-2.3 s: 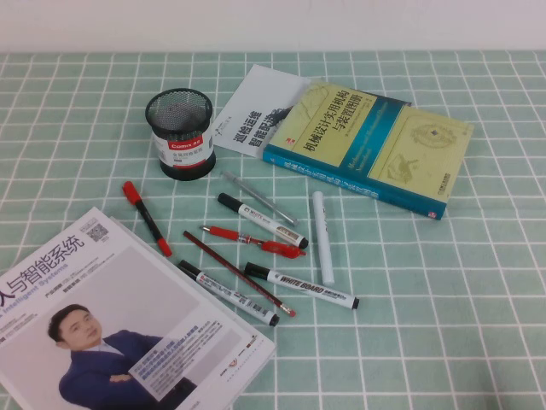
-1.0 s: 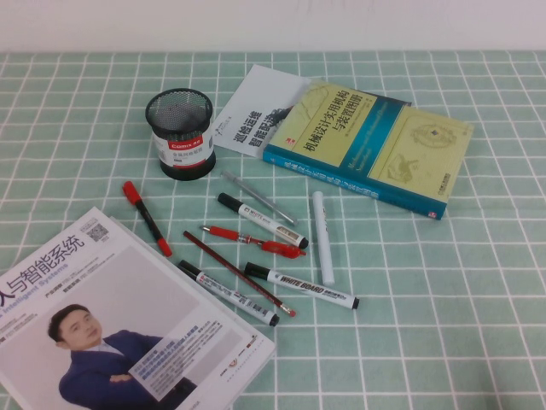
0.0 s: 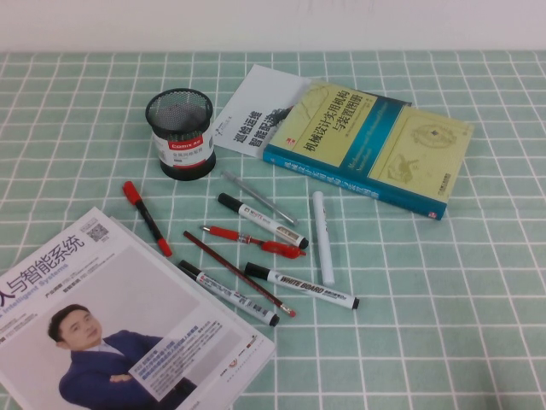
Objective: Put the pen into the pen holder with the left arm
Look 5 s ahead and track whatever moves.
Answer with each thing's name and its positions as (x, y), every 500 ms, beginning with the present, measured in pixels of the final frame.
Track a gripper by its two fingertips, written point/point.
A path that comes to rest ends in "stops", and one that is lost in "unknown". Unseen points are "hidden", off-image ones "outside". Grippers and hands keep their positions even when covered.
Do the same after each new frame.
black pen with red cap: (147, 218) (147, 218) (147, 218) (147, 218) (147, 218) (147, 218) (147, 218) (147, 218) (148, 217) (153, 211) (133, 174)
robot's left gripper: outside (8, 302)/(8, 302) (129, 246)/(129, 246) (167, 210)/(168, 210) (139, 230)/(174, 229) (140, 220)/(176, 214) (128, 219)/(164, 212) (138, 224)/(168, 218) (146, 225)/(157, 223) (152, 221)/(157, 220) (139, 189)/(143, 189)

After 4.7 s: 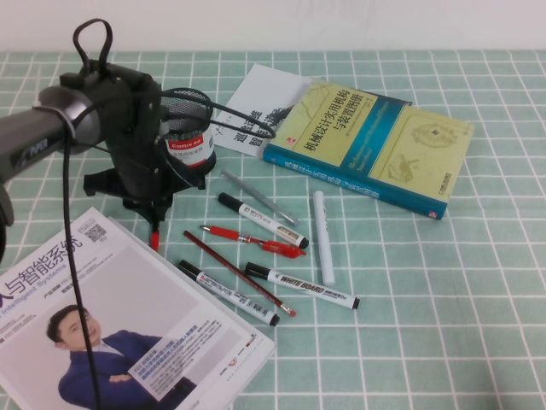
black pen with red cap: (154, 209) (118, 150) (141, 84) (165, 41) (184, 78) (178, 68) (181, 80) (184, 92) (183, 102) (179, 110) (180, 113)
robot's left gripper: (154, 217)/(158, 217) (119, 165)/(124, 165) (140, 90)/(146, 90) (165, 49)/(170, 49) (185, 88)/(190, 88) (180, 76)/(184, 76) (171, 51)/(176, 51) (179, 92)/(183, 93) (175, 99)/(195, 102) (147, 54)/(151, 55) (43, 95)/(43, 95)

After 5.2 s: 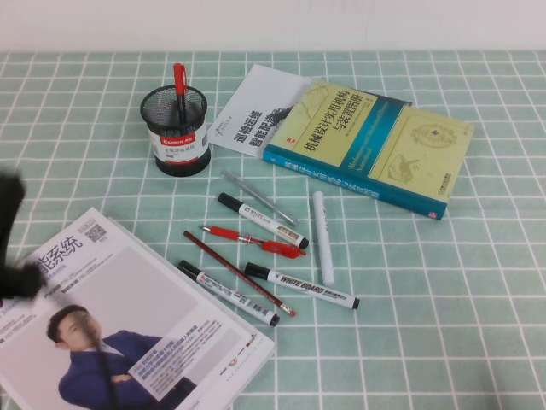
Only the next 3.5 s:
robot's left gripper: (14, 179)/(14, 179) (18, 289)/(18, 289) outside outside outside stops

